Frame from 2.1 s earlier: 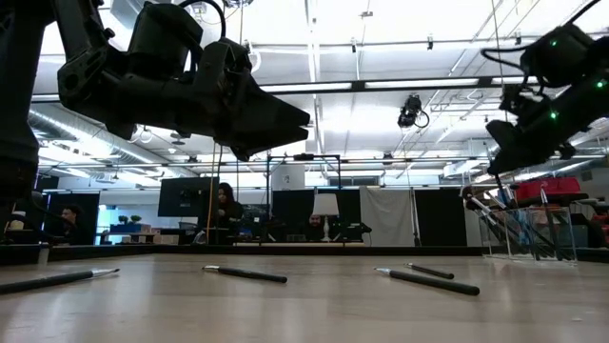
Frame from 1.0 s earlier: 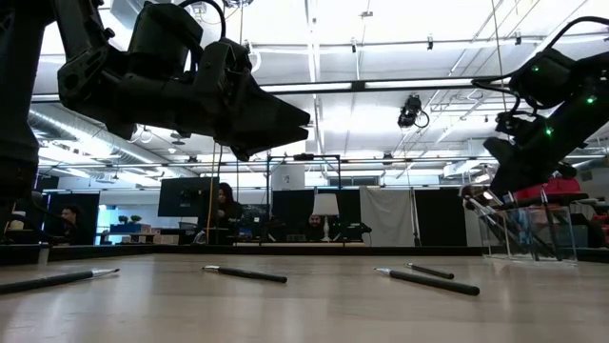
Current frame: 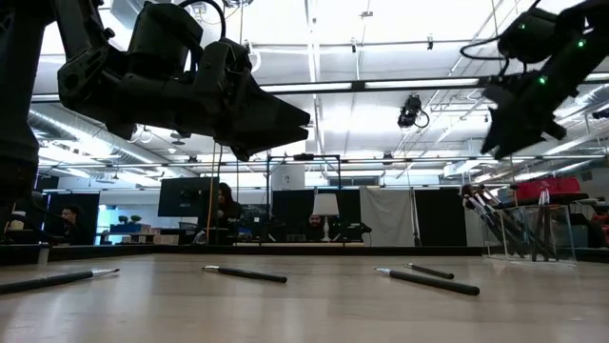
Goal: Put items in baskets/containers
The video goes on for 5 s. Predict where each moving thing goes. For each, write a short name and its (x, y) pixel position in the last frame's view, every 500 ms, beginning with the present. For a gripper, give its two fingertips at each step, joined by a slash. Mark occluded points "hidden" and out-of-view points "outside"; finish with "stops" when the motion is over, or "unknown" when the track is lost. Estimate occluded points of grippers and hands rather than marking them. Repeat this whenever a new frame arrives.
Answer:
black makeup brush: (54, 280) (54, 280) (54, 280) (54, 280) (54, 280) (55, 280) (59, 280) (63, 279) (73, 279) (124, 245) (186, 188)
left gripper: (309, 118)/(307, 134) (298, 131)/(295, 148) (286, 145)/(283, 161) (237, 167)/(231, 182) (132, 202)/(119, 211) (51, 234)/(32, 238) (67, 252)/(49, 252) (84, 271)/(66, 267) (94, 278)/(83, 273) (151, 238)/(147, 239) (218, 176)/(215, 181)
right gripper: (481, 152)/(497, 158) (428, 145)/(439, 154) (374, 139)/(381, 151) (341, 141)/(346, 154) (339, 159)/(344, 167) (338, 168)/(342, 174) (339, 146)/(341, 156) (339, 125)/(339, 138) (352, 105)/(348, 122) (374, 107)/(367, 123) (360, 127)/(355, 147)

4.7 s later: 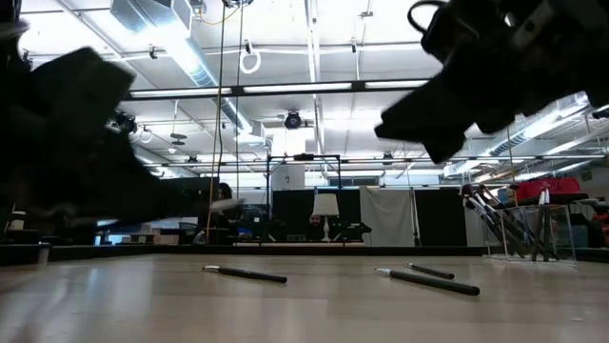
black makeup brush: (160, 215) (203, 171) (218, 162) (250, 149) (281, 138) (294, 125) (303, 113) (302, 115) (320, 125) (409, 133) (476, 146)
left gripper: (198, 205)/(194, 210) (232, 156)/(229, 162) (253, 146)/(249, 153) (286, 134)/(281, 141) (314, 125)/(308, 132) (324, 111)/(318, 119) (332, 99)/(326, 107) (332, 99)/(327, 107) (337, 106)/(330, 114) (354, 136)/(332, 148) (364, 154)/(333, 169)
right gripper: (383, 116)/(375, 131) (345, 134)/(343, 157) (293, 119)/(294, 153) (295, 123)/(299, 150) (336, 133)/(333, 150) (349, 68)/(337, 102) (345, 114)/(341, 136) (336, 79)/(334, 107) (349, 92)/(348, 101) (418, 110)/(421, 115) (470, 127)/(475, 130)

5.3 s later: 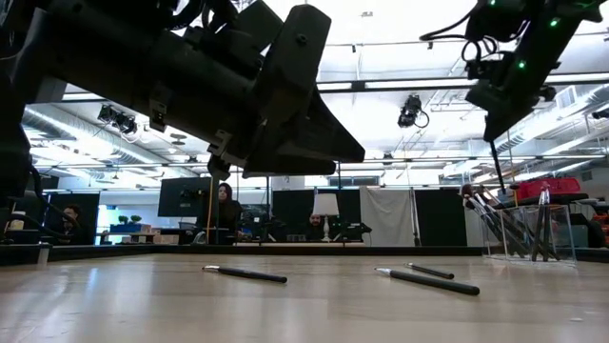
black makeup brush: (495, 157) (497, 190) (503, 211) (505, 220) (506, 224) (506, 224) (506, 224) hidden hidden hidden hidden
left gripper: (364, 154)/(334, 169) (364, 154)/(334, 169) (364, 154)/(334, 169) (342, 154)/(314, 166) (312, 170)/(287, 179) (278, 223)/(259, 230) (253, 171)/(232, 182) (259, 171)/(243, 181) (265, 171)/(253, 180) (270, 171)/(262, 179) (272, 170)/(264, 180)
right gripper: (485, 138)/(491, 140) (485, 173)/(492, 176) (488, 186)/(496, 189) (460, 165)/(470, 170) (414, 135)/(423, 144) (361, 107)/(363, 134) (447, 116)/(446, 150) (427, 173)/(434, 194) (407, 230)/(422, 238) (391, 276)/(411, 274) (394, 275)/(404, 277)

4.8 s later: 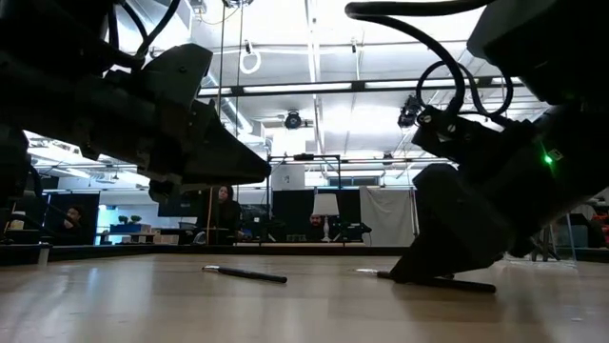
black makeup brush: (427, 280) (425, 279) (431, 272) (433, 203) (408, 75) (419, 44) (423, 35) (410, 62) (391, 106) (386, 114) (420, 120)
left gripper: (270, 170)/(263, 178) (274, 171)/(266, 182) (264, 177)/(258, 189) (260, 176)/(255, 189) (329, 122)/(324, 142) (366, 2)/(361, 45) (370, 0)/(372, 8) (372, 16)/(371, 21) (378, 40)/(375, 51) (378, 47)/(375, 57) (373, 57)/(369, 73)
right gripper: (392, 276)/(404, 276) (396, 273)/(403, 278) (400, 266)/(406, 272) (382, 193)/(387, 199) (383, 52)/(380, 63) (388, 16)/(384, 31) (395, 8)/(390, 24) (418, 54)/(412, 76) (411, 93)/(404, 121) (365, 67)/(362, 91) (393, 89)/(393, 103)

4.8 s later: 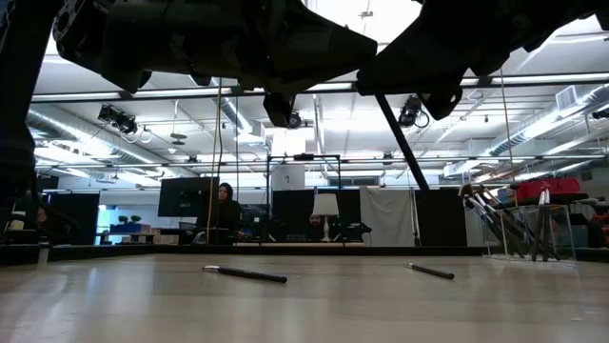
black makeup brush: (387, 112) (469, 132) (473, 131) (457, 124) (475, 141) (497, 174) (510, 205) (517, 217) (520, 222) stops
left gripper: (377, 43)/(374, 53) (366, 78)/(360, 103) (346, 108)/(339, 131) (322, 136)/(316, 153) (318, 142)/(312, 157) stops
right gripper: (358, 75)/(359, 90) (447, 109)/(444, 122) (457, 112)/(457, 122) (447, 108)/(451, 114) (465, 127)/(471, 131) (486, 165)/(492, 169) (495, 189)/(502, 194) (495, 196)/(502, 201) (493, 195)/(500, 201) (472, 164)/(483, 171) (443, 117)/(445, 132)

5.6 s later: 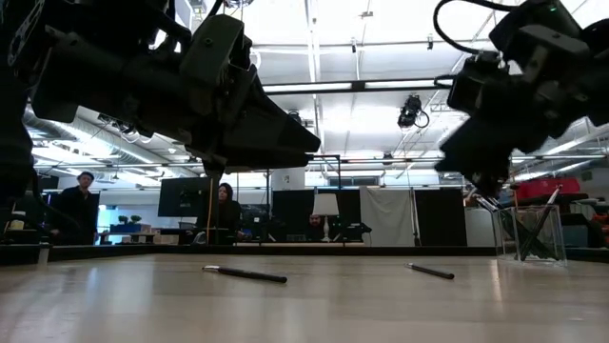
black makeup brush: (430, 272) (430, 272) (430, 272) (430, 272) (426, 264) (420, 254) (399, 138) (374, 47) (369, 38) (368, 40) (369, 75)
left gripper: (320, 143)/(312, 157) (320, 143)/(312, 157) (320, 143)/(312, 157) (320, 143)/(312, 157) (319, 143)/(312, 157) (319, 144)/(312, 157) (318, 142)/(312, 157) (336, 41)/(330, 71) (336, 7)/(332, 37) (337, 6)/(332, 20) (340, 34)/(336, 44)
right gripper: (441, 148)/(435, 168) (445, 201)/(452, 216) (402, 226)/(419, 234) (404, 257)/(423, 261) (399, 258)/(414, 261) (393, 251)/(402, 255) (367, 129)/(369, 135) (356, 32)/(354, 43) (352, 21)/(349, 33) (352, 22)/(349, 36) (365, 84)/(363, 100)

